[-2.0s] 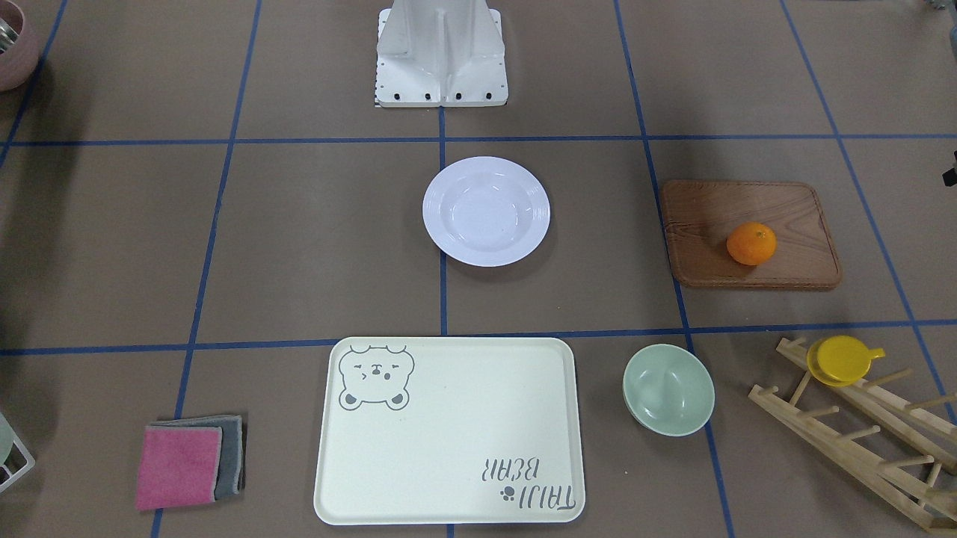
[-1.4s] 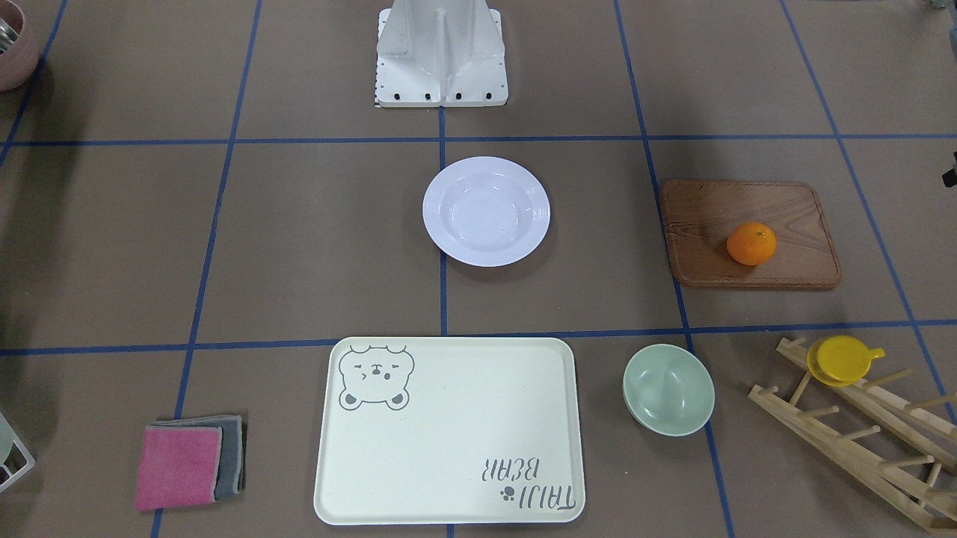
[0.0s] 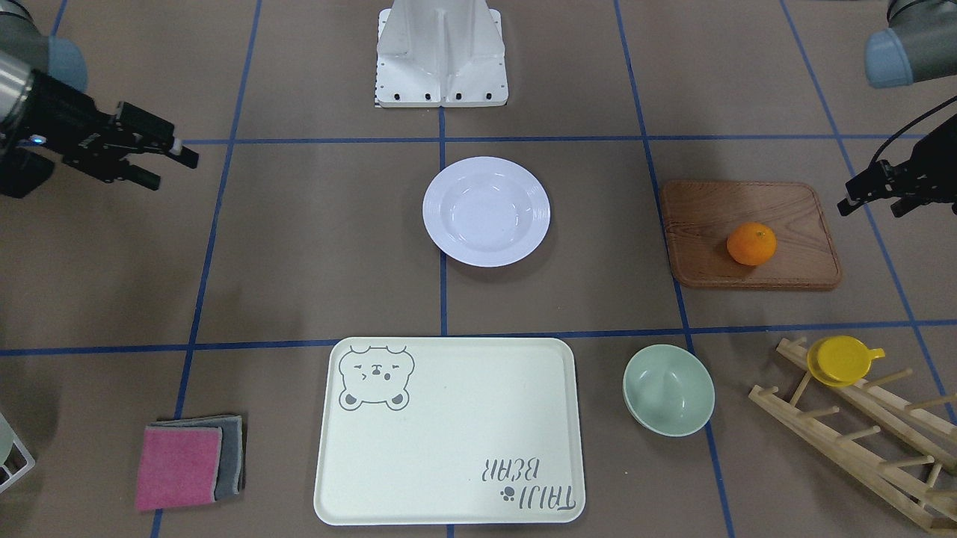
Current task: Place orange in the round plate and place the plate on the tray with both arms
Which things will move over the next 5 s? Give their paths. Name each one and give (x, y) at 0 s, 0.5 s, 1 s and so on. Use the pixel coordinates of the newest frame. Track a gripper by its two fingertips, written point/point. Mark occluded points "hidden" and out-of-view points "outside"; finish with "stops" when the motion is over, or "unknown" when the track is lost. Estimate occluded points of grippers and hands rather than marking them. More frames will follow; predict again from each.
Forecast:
orange: (751, 244) (751, 244) (751, 244) (749, 244) (746, 245) (744, 246) (701, 248) (647, 249) (588, 236) (524, 209) (507, 205)
robot's left gripper: (884, 213)/(834, 212) (829, 222)/(780, 224) (791, 227)/(743, 230) (791, 237)/(745, 241) (784, 241)/(739, 245) (770, 239)/(729, 243) (742, 247)/(706, 252) (680, 248)/(640, 256) (602, 233)/(563, 240) (553, 210)/(513, 214) (539, 199)/(498, 202)
robot's right gripper: (250, 154)/(218, 176) (354, 132)/(326, 154) (402, 120)/(375, 143) (430, 107)/(402, 132) (431, 106)/(404, 132) (430, 106)/(403, 132) (425, 123)/(399, 150) (440, 165)/(413, 191) (441, 184)/(414, 208) (441, 191)/(413, 212) (447, 182)/(419, 202)

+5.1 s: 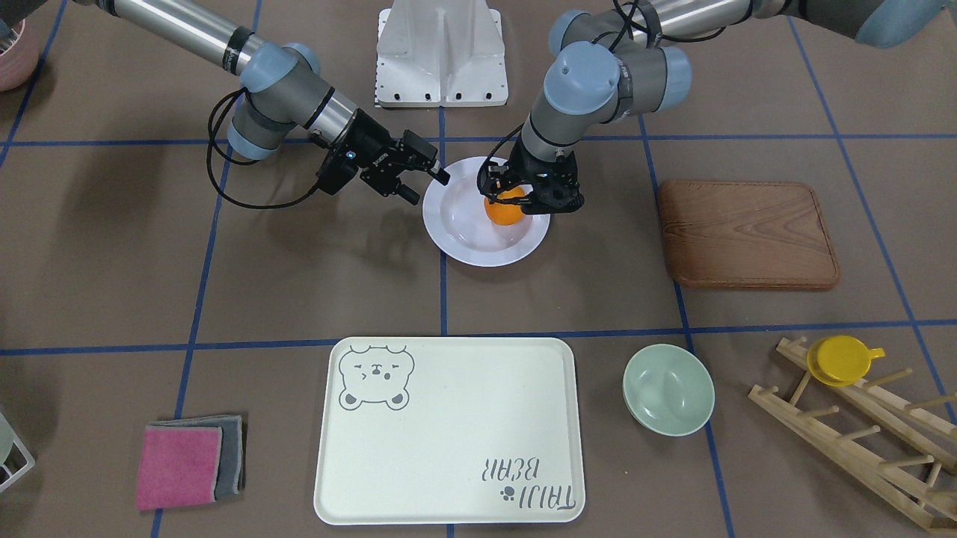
orange: (505, 205) (507, 207) (510, 209) (518, 209) (515, 276) (509, 357) (503, 407) (486, 419) (475, 422) stops
round white plate: (486, 211) (489, 211) (492, 210) (500, 209) (496, 271) (490, 346) (482, 392) (467, 402) (459, 406) stops
robot's left gripper: (538, 199)/(497, 202) (541, 199)/(493, 202) (559, 201)/(510, 202) (612, 205)/(560, 202) (706, 210)/(649, 200) (812, 257)/(749, 242) (843, 278)/(779, 263) (846, 279)/(782, 264) (850, 280)/(786, 265) (908, 281)/(842, 264) outside/(929, 233)
robot's right gripper: (447, 181)/(419, 201) (459, 184)/(430, 203) (459, 187)/(441, 201) (456, 189)/(455, 190) (478, 197)/(477, 198) (459, 285)/(459, 285) (448, 346)/(447, 346) (439, 358)/(434, 356) (419, 306)/(375, 305) (338, 235)/(277, 239) (169, 231)/(83, 235)

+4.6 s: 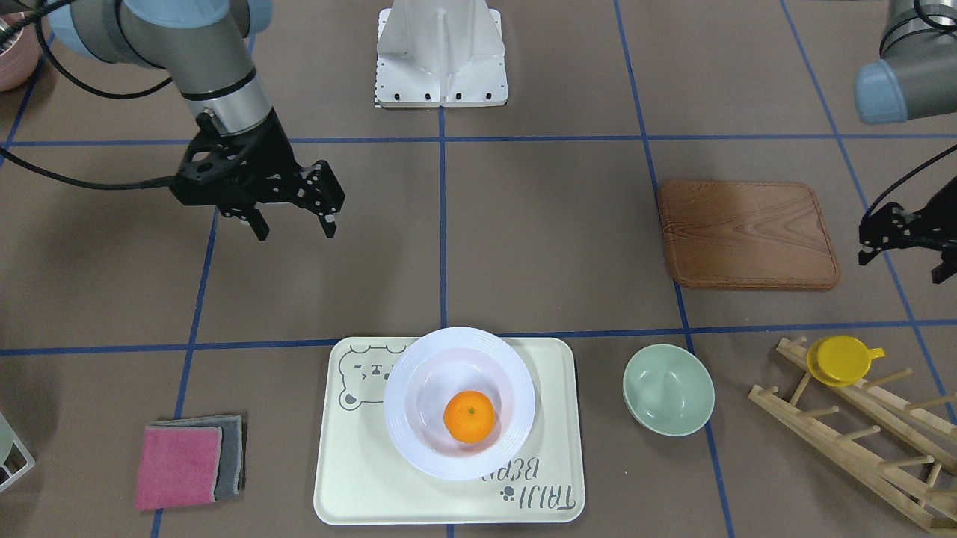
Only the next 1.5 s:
robot's left gripper: (937, 274)/(869, 258) outside/(939, 223) outside/(952, 205) outside/(954, 201)
robot's right gripper: (306, 230)/(240, 234) (108, 232)/(17, 237) outside outside

